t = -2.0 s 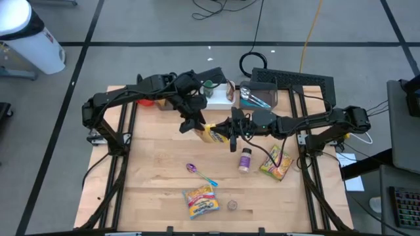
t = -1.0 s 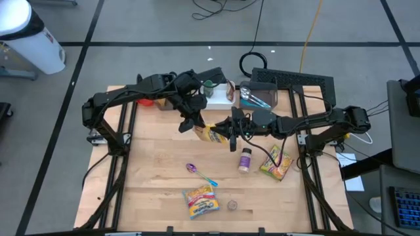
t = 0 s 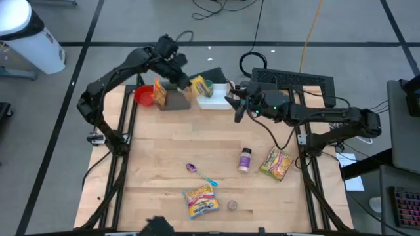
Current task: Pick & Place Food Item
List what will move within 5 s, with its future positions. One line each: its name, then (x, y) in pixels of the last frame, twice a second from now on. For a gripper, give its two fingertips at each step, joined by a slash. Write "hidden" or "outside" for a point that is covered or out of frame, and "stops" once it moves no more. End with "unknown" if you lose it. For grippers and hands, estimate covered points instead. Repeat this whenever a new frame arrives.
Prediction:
yellow noodle packet: (197, 88) (168, 85) (166, 88) (166, 94) stops
robot's left gripper: (191, 85)/(191, 85) (170, 74)/(170, 74) (167, 75)/(167, 75) (168, 83)/(168, 83) (166, 88)/(166, 88) (163, 87)/(163, 87) (161, 88)/(161, 88) (161, 94)/(161, 94) (161, 92)/(161, 92) (159, 87)/(164, 85) (161, 57)/(165, 55)
robot's right gripper: (225, 97)/(230, 91) (241, 93)/(246, 86) stops

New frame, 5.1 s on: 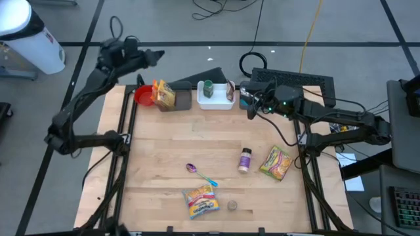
robot's left gripper: (161, 52)/(165, 52) (175, 97)/(178, 100) (191, 144)/(193, 148) (187, 167)/(189, 172) (190, 170)/(190, 175) (183, 194)/(184, 200) (180, 194)/(184, 197) (179, 190)/(183, 193) (179, 192)/(183, 195) (181, 192)/(185, 195) (186, 189)/(186, 189)
robot's right gripper: (241, 95)/(245, 90) (235, 112)/(238, 108) (234, 123)/(236, 118) (228, 128)/(229, 124) (220, 151)/(220, 146) (219, 160)/(219, 155) (219, 162)/(219, 156) (221, 170)/(220, 165) (221, 168)/(219, 162) (220, 164)/(218, 159) (219, 163)/(218, 157)

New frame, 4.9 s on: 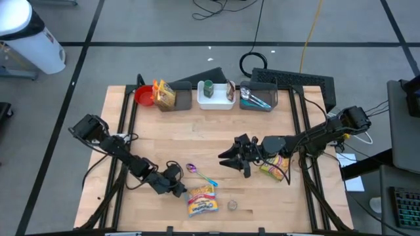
blue-edged noodle packet: (201, 200) (198, 200) (197, 179) (196, 161) (206, 171) (212, 176) (214, 171) (214, 168) (215, 154) (217, 126) (219, 122)
robot's left gripper: (185, 189)/(185, 189) (184, 191)/(184, 192) (191, 176)/(191, 176) (193, 158)/(193, 158) (205, 165)/(205, 165) (213, 164)/(213, 164) (214, 162)/(214, 162) (215, 155)/(215, 156) (199, 134)/(199, 141) (203, 114)/(204, 123) (218, 114)/(220, 121)
robot's right gripper: (219, 163)/(218, 157) (219, 163)/(218, 157) (219, 165)/(217, 159) (215, 160)/(214, 152) (214, 163)/(211, 155) (217, 168)/(213, 160) (215, 164)/(214, 163) (214, 162)/(214, 162) (217, 147)/(217, 147) (220, 116)/(220, 116) (221, 113)/(221, 113)

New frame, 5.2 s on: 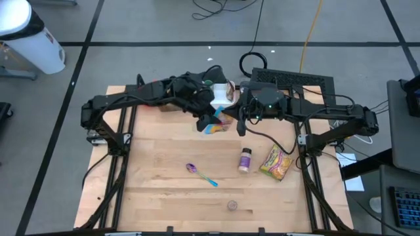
blue-edged noodle packet: (219, 121) (220, 119) (220, 118) (220, 118) (220, 116) (218, 111) (194, 85) (179, 90) (174, 94) (176, 87) (171, 86)
robot's left gripper: (219, 115)/(221, 122) (220, 112)/(222, 119) (219, 112)/(221, 117) (220, 113)/(220, 115) (220, 113)/(220, 113) (219, 108)/(219, 108) (192, 76)/(192, 76) (179, 93)/(179, 93) (172, 93)/(172, 93) (174, 82)/(174, 82) (171, 84)/(171, 84)
robot's right gripper: (222, 111)/(222, 111) (224, 107)/(224, 107) (223, 109)/(223, 109) (223, 108)/(223, 108) (223, 108)/(223, 108) (227, 101)/(229, 95) (241, 93)/(245, 86) (239, 102)/(243, 96) (236, 100)/(240, 95) (237, 96)/(241, 91) (237, 96)/(240, 91)

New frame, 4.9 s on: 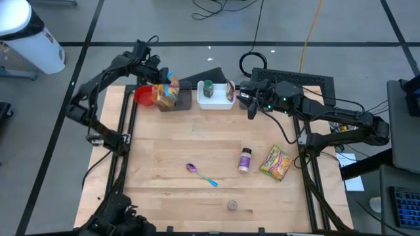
blue-edged noodle packet: (171, 85) (173, 92) stops
robot's left gripper: (171, 84)/(171, 84) (173, 89)/(173, 89) (171, 89)/(171, 89) (170, 88)/(171, 88) (164, 81)/(168, 80) (157, 61)/(161, 62) (172, 90)/(174, 93) (181, 136)/(181, 138) (182, 161)/(183, 164) (181, 169)/(185, 170) (186, 164)/(189, 164)
robot's right gripper: (237, 96)/(240, 91) (237, 96)/(240, 91) (237, 96)/(240, 91) (237, 96)/(240, 91) (237, 96)/(240, 91) (237, 96)/(240, 91) (237, 96)/(240, 92) (233, 112)/(233, 110) (227, 134)/(226, 130) (225, 138)/(225, 134) (225, 142)/(225, 138)

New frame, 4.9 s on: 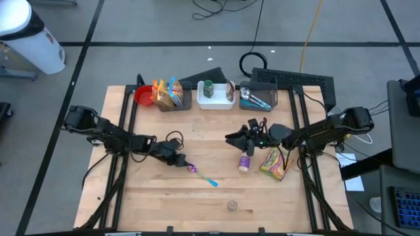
iridescent spoon: (201, 174) (201, 174) (201, 174) (201, 174) (201, 174) (201, 174) (202, 175) (206, 164) (212, 151) (217, 137) (220, 126)
robot's left gripper: (185, 165)/(189, 165) (186, 164)/(190, 165) (184, 165)/(187, 166) (185, 165)/(188, 166) (185, 164)/(189, 165) (185, 165)/(188, 166) (189, 169)/(193, 170) (190, 169)/(191, 169) (199, 154)/(199, 154) (206, 130)/(206, 130) (210, 117)/(211, 117)
robot's right gripper: (225, 141)/(225, 137) (225, 143)/(225, 139) (225, 142)/(225, 138) (225, 140)/(225, 136) (225, 139)/(225, 135) (225, 139)/(225, 135) (225, 139)/(225, 135) (225, 139)/(225, 135) (223, 141)/(223, 136) (217, 133)/(218, 126) (225, 128)/(226, 122)

